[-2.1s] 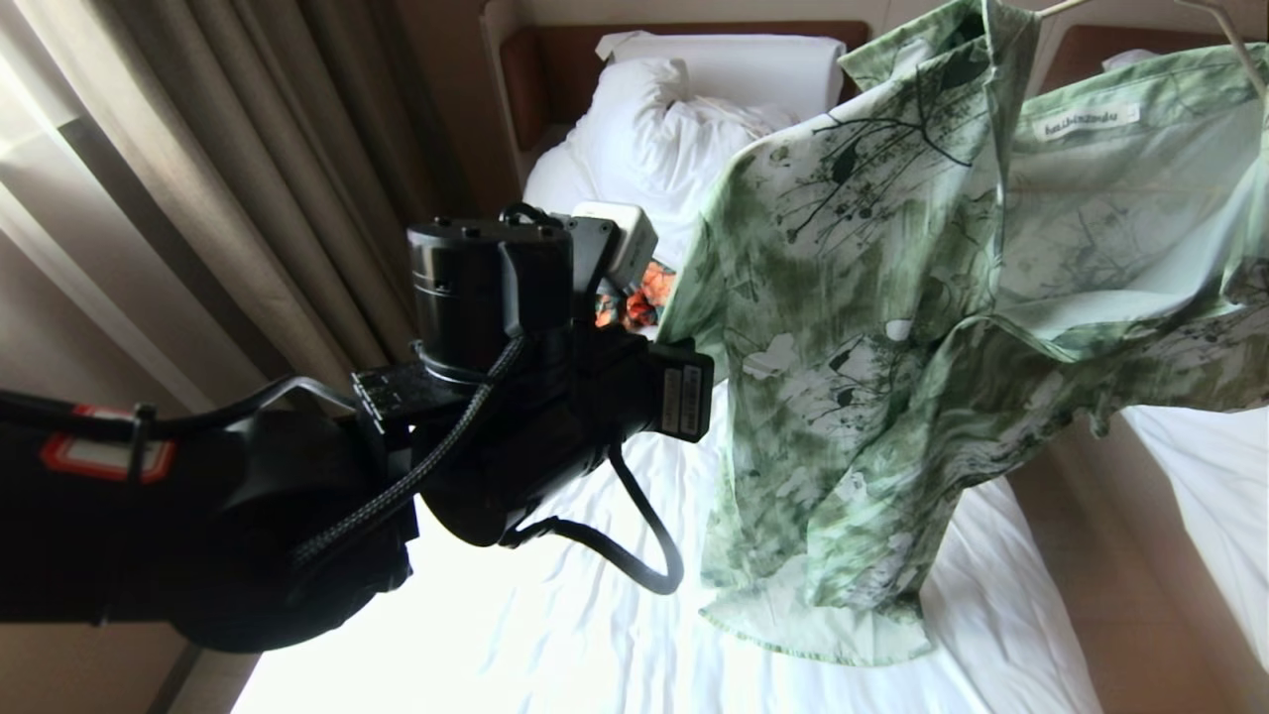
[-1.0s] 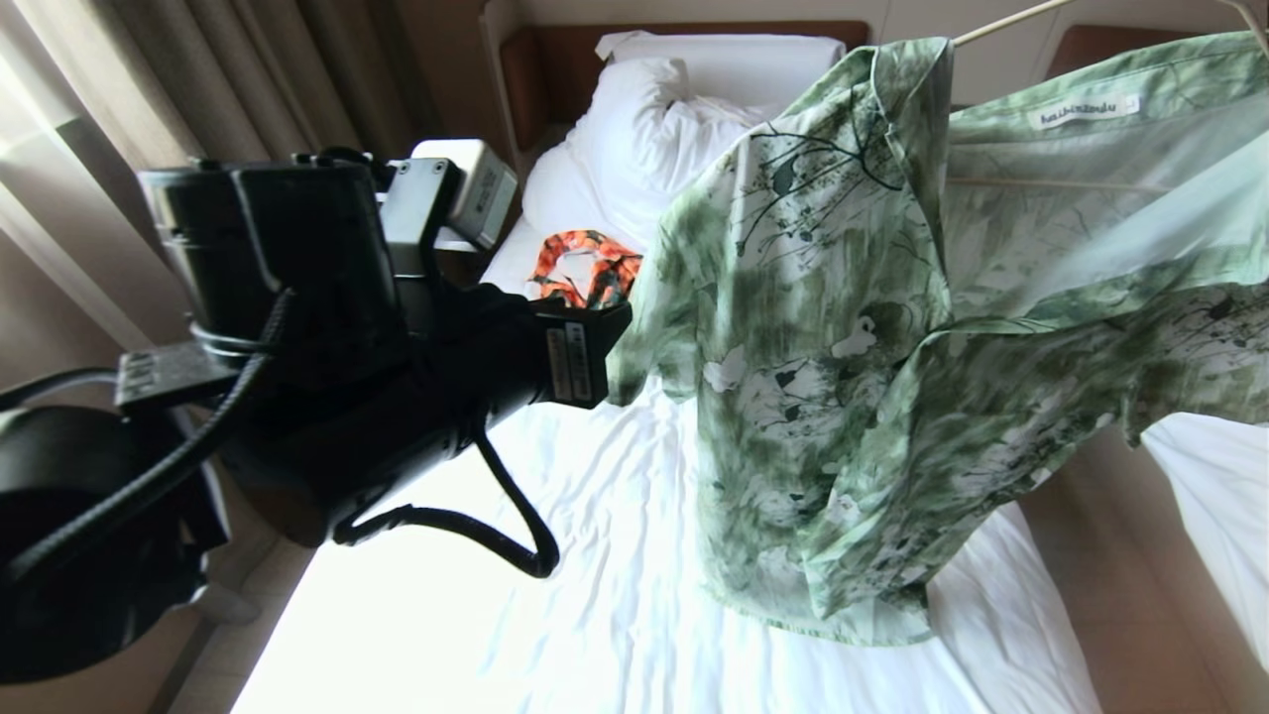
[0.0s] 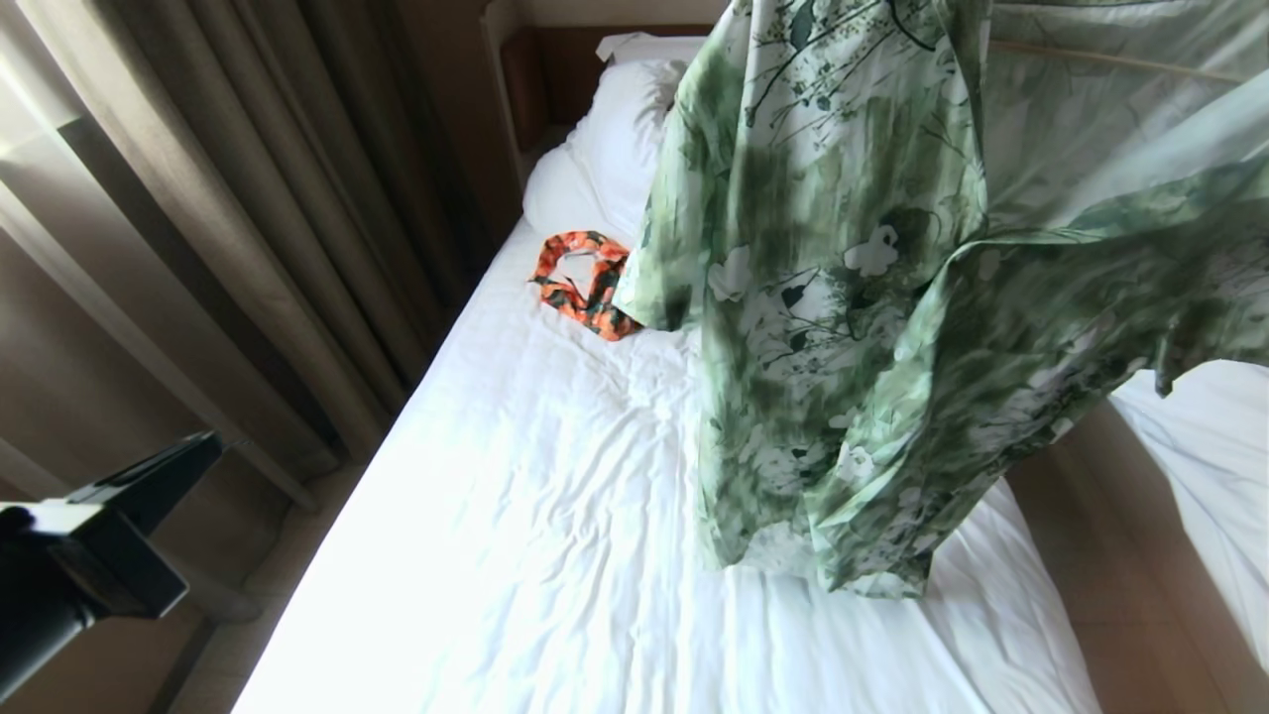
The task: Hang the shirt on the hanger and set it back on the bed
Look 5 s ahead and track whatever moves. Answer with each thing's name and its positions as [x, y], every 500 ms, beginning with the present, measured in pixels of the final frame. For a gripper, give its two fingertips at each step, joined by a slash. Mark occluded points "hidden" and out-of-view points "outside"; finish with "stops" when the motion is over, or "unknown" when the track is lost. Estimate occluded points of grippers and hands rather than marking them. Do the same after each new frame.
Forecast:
green floral shirt: [946, 268] [979, 271] [991, 273] [992, 278] [996, 278] [995, 288] [981, 340] [968, 392] [962, 430] [962, 448] [964, 453]
cream wire hanger: [1091, 40] [1100, 29] [1113, 21] [1125, 17] [1143, 12] [1136, 29] [1064, 106] [993, 182] [946, 238] [931, 264] [942, 270]
robot's left gripper: [209, 443]/[211, 443] [130, 469]/[133, 468] [104, 466]/[106, 466] [94, 456]/[97, 456] [109, 457]/[112, 456] [104, 428]/[107, 428] [187, 343]/[189, 343] [473, 305]/[475, 305] [649, 298]/[711, 301] [671, 300]/[771, 304] [653, 289]/[769, 290]
robot's right gripper: outside outside outside outside outside outside outside outside outside [854, 39]/[858, 41] [865, 32]/[868, 34]

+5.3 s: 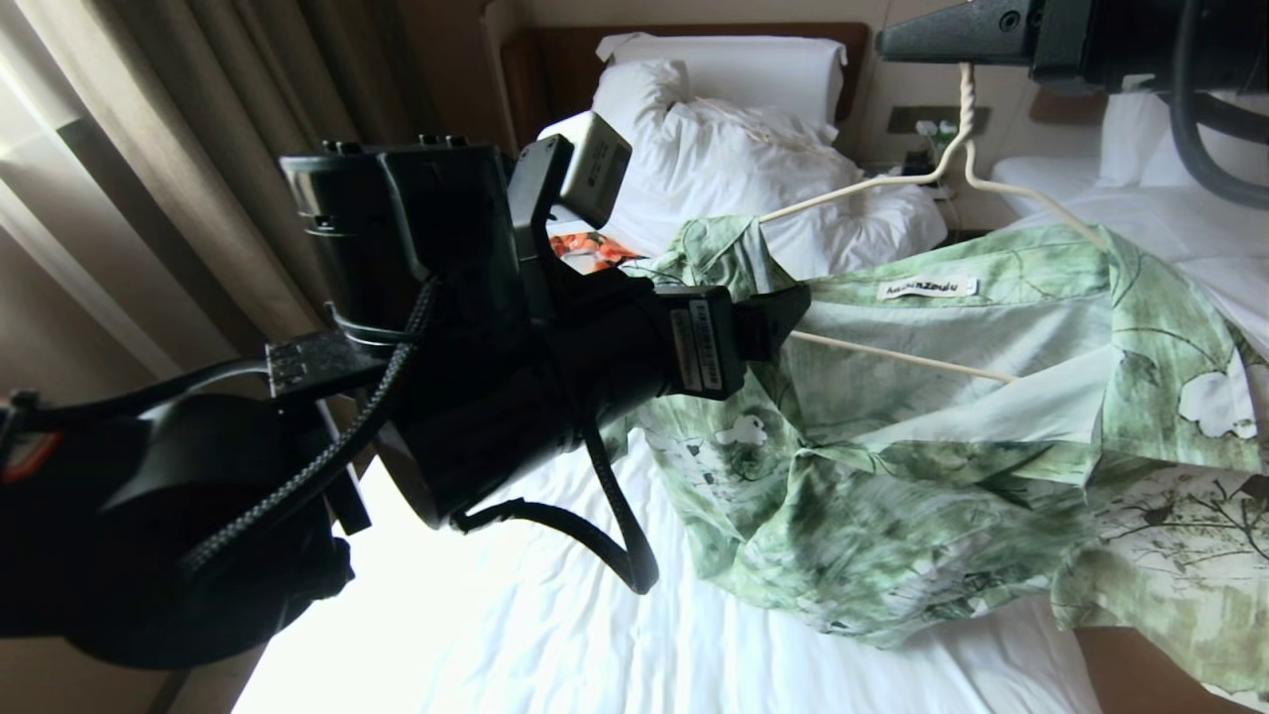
green floral shirt: [966, 456] [971, 452] [929, 436] [883, 418] [846, 405] [814, 416] [766, 424] [759, 447] [780, 496] [824, 558] [827, 595]
cream wire hanger: [948, 274] [955, 274] [921, 265] [885, 256] [849, 252] [793, 273] [746, 288] [727, 312] [718, 341] [727, 355] [730, 347]
robot's left gripper: [675, 293]/[801, 297] [718, 301]/[840, 306] [741, 289]/[759, 289] [660, 272]/[663, 272] [522, 305]/[523, 304] [513, 299]/[515, 298] [474, 285]/[475, 284] [456, 344]/[504, 333] [456, 396]/[520, 382] [432, 413]/[468, 403] [320, 435]/[322, 435]
robot's right gripper: [866, 22]/[870, 23] [863, 6]/[867, 8] outside outside [865, 26]/[869, 28] [811, 116]/[815, 117] [788, 141]/[791, 141] [748, 175]/[752, 175] [718, 203]/[722, 203] [715, 213]/[720, 213] [729, 209]/[734, 209]

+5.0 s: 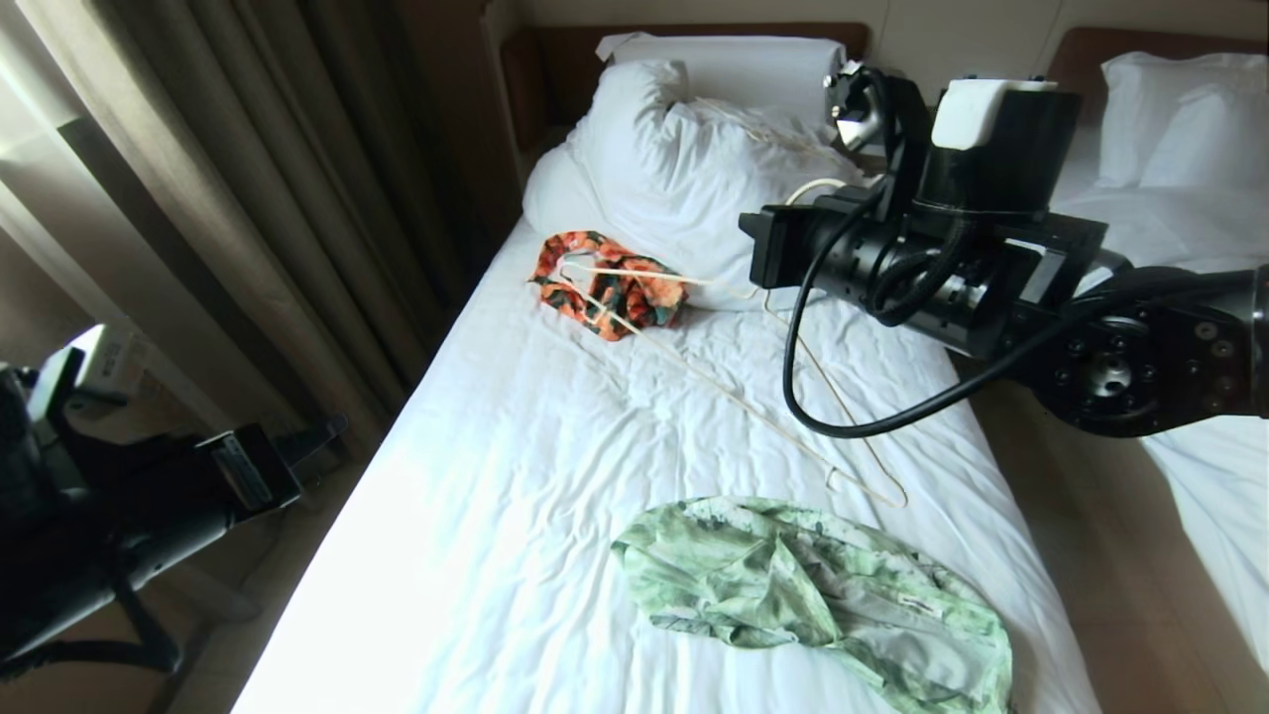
cream wire hanger: [730, 347] [909, 555] [853, 548] [819, 552] [791, 559] stops
robot's left gripper: [320, 435]/[322, 435] [264, 478]/[266, 477] [232, 501]/[233, 500] [204, 516]/[206, 516] [158, 526]/[160, 525] [47, 536]/[48, 535] outside outside outside outside outside
robot's right gripper: [729, 209]/[734, 209] [834, 414]/[838, 413] [818, 482]/[853, 475] [852, 567]/[914, 544] [858, 542]/[896, 529] [971, 463]/[973, 462] outside outside outside outside outside

